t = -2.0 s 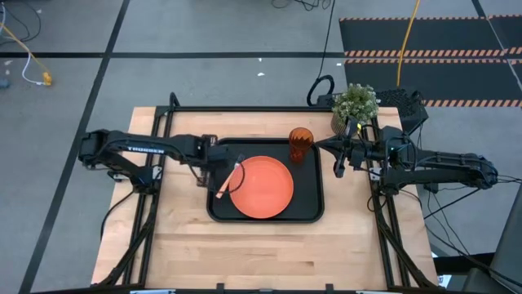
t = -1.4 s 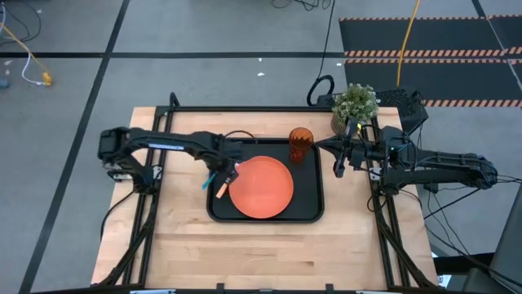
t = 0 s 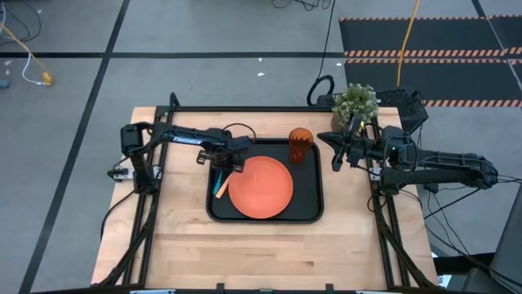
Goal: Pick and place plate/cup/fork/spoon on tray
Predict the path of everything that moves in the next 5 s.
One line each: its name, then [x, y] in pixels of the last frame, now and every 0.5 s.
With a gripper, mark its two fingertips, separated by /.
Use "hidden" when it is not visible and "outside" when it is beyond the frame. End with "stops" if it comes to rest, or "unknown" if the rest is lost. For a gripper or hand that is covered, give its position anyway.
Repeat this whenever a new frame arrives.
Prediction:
robot's left gripper: [222, 169]/[223, 170] [226, 172]/[229, 172] [230, 170]/[234, 171] [227, 170]/[230, 170] [227, 167]/[231, 167] [244, 153]/[247, 155] [232, 167]/[234, 170] [221, 180]/[223, 183] [226, 180]/[228, 184] [232, 180]/[234, 183] [233, 179]/[235, 182]

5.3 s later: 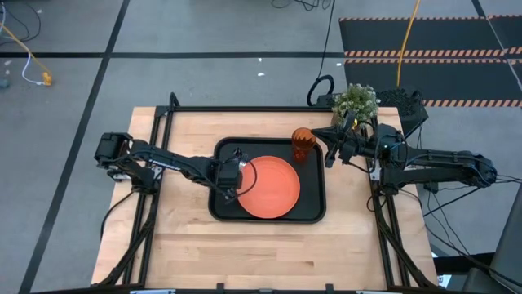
robot's left gripper: [226, 179]/[228, 183] [233, 179]/[235, 182] [242, 176]/[244, 180] [257, 172]/[259, 175] [284, 151]/[286, 156] [278, 141]/[280, 146] [249, 141]/[248, 146] [226, 127]/[225, 132] [225, 131]/[224, 135] [220, 121]/[220, 125] [218, 115]/[219, 119]
robot's right gripper: [313, 130]/[313, 130] [313, 130]/[313, 130] [313, 130]/[313, 130] [313, 131]/[313, 131] [312, 134]/[312, 134] [308, 132]/[308, 132] [282, 131]/[282, 131] [267, 146]/[267, 146] [259, 160]/[259, 157] [245, 172]/[242, 166] [224, 168]/[222, 161]

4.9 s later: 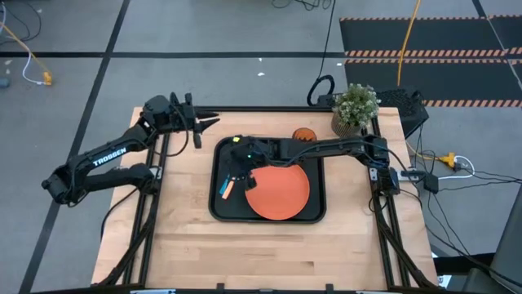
blue-handled spoon: [230, 171] [230, 171] [230, 171] [230, 171] [230, 171] [230, 171] [230, 171] [228, 173] [221, 178] stops
robot's left gripper: [218, 115]/[219, 119] [220, 117]/[220, 121] [221, 120]/[221, 125] [227, 135]/[227, 139] [232, 150]/[232, 154] [230, 152]/[230, 156] [236, 158]/[236, 162] [233, 159]/[234, 163] [222, 164]/[222, 167] stops
robot's right gripper: [227, 169]/[225, 163] [219, 176]/[218, 169] [227, 180]/[224, 174] [245, 179]/[243, 173] [248, 175]/[247, 169] [256, 160]/[255, 154] [259, 153]/[259, 146] [261, 158]/[260, 151] stops

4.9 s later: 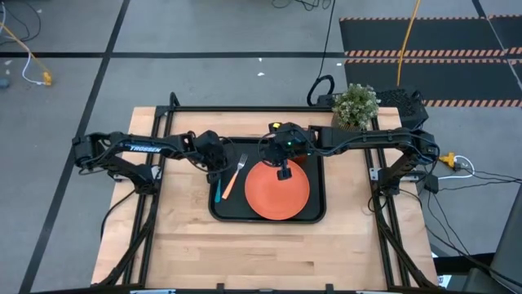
robot's left gripper: [223, 164]/[223, 167] [222, 163]/[223, 166] [228, 162]/[228, 165] [228, 162]/[229, 166] [228, 162]/[229, 166] [233, 157]/[234, 161] [232, 163]/[232, 167] [235, 169]/[235, 172] [241, 172]/[239, 175] [238, 165]/[236, 168] [244, 149]/[243, 152]

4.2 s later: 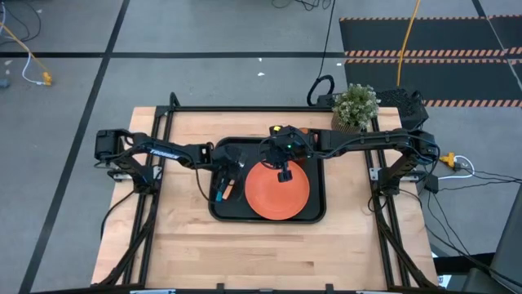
robot's left gripper: [241, 170]/[239, 173] [240, 152]/[239, 156] [242, 154]/[240, 157] [253, 145]/[251, 147] [259, 139]/[259, 143] [241, 122]/[243, 125] [223, 137]/[225, 140] [219, 158]/[221, 161] [224, 173]/[227, 175] [224, 174]/[227, 176] [227, 177]/[231, 179]
robot's right gripper: [263, 160]/[262, 153] [263, 160]/[262, 153] [263, 162]/[262, 155] [263, 158]/[262, 151] [267, 157]/[267, 150] [268, 152]/[267, 145] [256, 146]/[255, 139] [263, 128]/[264, 121] [282, 112]/[284, 106] [304, 100]/[308, 94] [316, 105]/[320, 99]

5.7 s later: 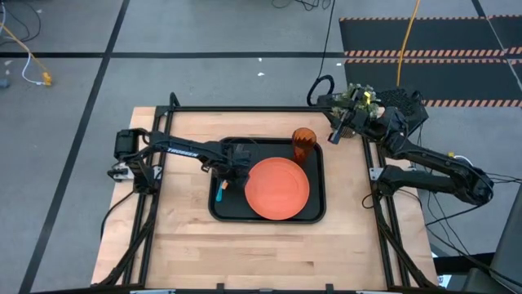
robot's left gripper: [227, 178]/[230, 179] [231, 173]/[234, 175] [226, 174]/[229, 176] [230, 176]/[233, 178] [230, 182]/[234, 183] [231, 186]/[234, 187] [231, 186]/[235, 186] [231, 188]/[235, 189] [231, 190]/[235, 190] [232, 188]/[236, 188] [232, 185]/[236, 185]

